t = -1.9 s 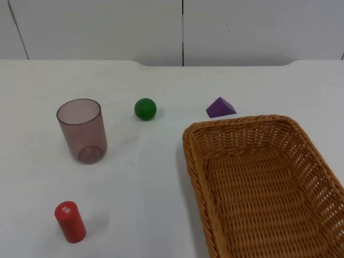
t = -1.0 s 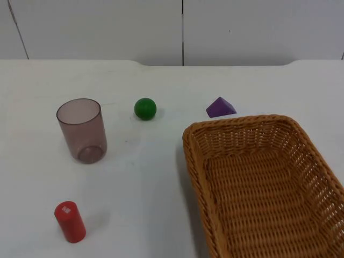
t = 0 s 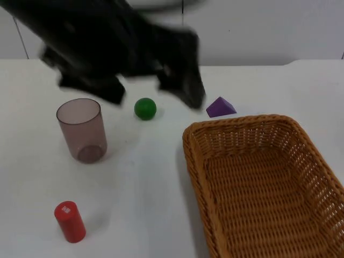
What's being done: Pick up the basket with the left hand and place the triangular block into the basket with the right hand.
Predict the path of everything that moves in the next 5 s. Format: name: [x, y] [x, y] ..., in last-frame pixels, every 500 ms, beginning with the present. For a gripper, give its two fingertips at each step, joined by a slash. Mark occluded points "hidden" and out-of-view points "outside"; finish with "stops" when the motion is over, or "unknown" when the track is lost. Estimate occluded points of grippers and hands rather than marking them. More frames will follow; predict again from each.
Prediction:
brown wicker basket: [268, 195] [268, 195] [268, 195] [268, 195] [269, 194] [272, 186] [258, 154] [207, 91] [166, 40] [154, 31] [148, 31]
robot's left gripper: [132, 102]/[194, 101] [164, 177]/[218, 167] [192, 217]/[247, 202] [213, 214]/[239, 205] [219, 226]/[239, 217] [226, 223]/[233, 220] [209, 182]/[216, 178] [137, 95]/[144, 92] [108, 32]/[114, 28] [95, 32]/[101, 28] [94, 31]/[100, 27]
robot's right gripper: outside outside outside outside outside outside outside outside outside outside [315, 93]/[342, 73]

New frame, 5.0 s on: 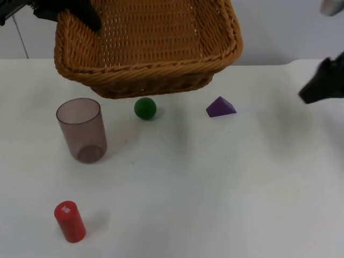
brown wicker basket: [147, 31] [148, 31] [149, 29] [149, 28] [149, 27] [149, 27] [150, 30] [179, 39] [215, 57] [245, 86] [265, 96]
purple triangular block: [221, 108] [221, 108] [221, 108] [221, 108] [220, 109] [224, 111] [243, 115] [302, 72] [341, 35] hidden [326, 18]
robot's left gripper: [94, 31]/[100, 27] [94, 31]/[100, 27] [94, 31]/[100, 27] [94, 30]/[100, 26] [94, 30]/[101, 25] [94, 29]/[101, 25] [95, 33]/[102, 29] [118, 39]/[124, 35] [154, 53]/[160, 50] [190, 101]/[197, 99] [209, 103]/[215, 99]
robot's right gripper: [311, 93]/[337, 73] [247, 99]/[260, 76] [225, 119]/[235, 95] [220, 121]/[229, 96] [217, 123]/[226, 100] [222, 116]/[226, 108] [239, 120]/[248, 116] [280, 57]/[295, 56] outside outside outside

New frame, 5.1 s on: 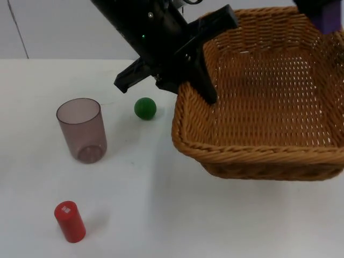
brown wicker basket: [267, 94] [267, 92] [265, 94] [264, 97] [262, 97] [262, 89] [253, 101] [240, 123] [228, 138] [226, 141] [230, 147]
purple triangular block: [326, 18] [301, 65] [293, 98] [287, 102] [284, 102] [279, 94] [268, 107] [253, 128] [238, 144] [236, 146] [240, 152]
robot's left gripper: [209, 103]/[216, 99] [209, 100]/[216, 97] [208, 102]/[215, 99] [207, 103]/[214, 100] [205, 104]/[212, 101] [205, 99]/[212, 96] [198, 121]/[204, 119] [189, 155]/[195, 153] [178, 150]/[183, 147] [177, 152]/[182, 149] [183, 161]/[188, 159]
robot's right gripper: outside [281, 56]/[297, 49] [276, 83]/[292, 75] [261, 89]/[304, 68] outside outside outside outside outside outside outside

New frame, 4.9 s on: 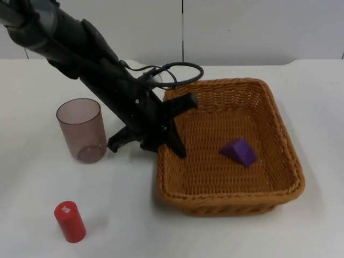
purple triangular block: [239, 152] [241, 155] [242, 158] stops
robot's left gripper: [180, 160]/[185, 157] [183, 161]/[188, 159] [167, 160]/[200, 146] [157, 121]/[203, 109] [116, 20]/[170, 21] outside outside outside outside outside outside

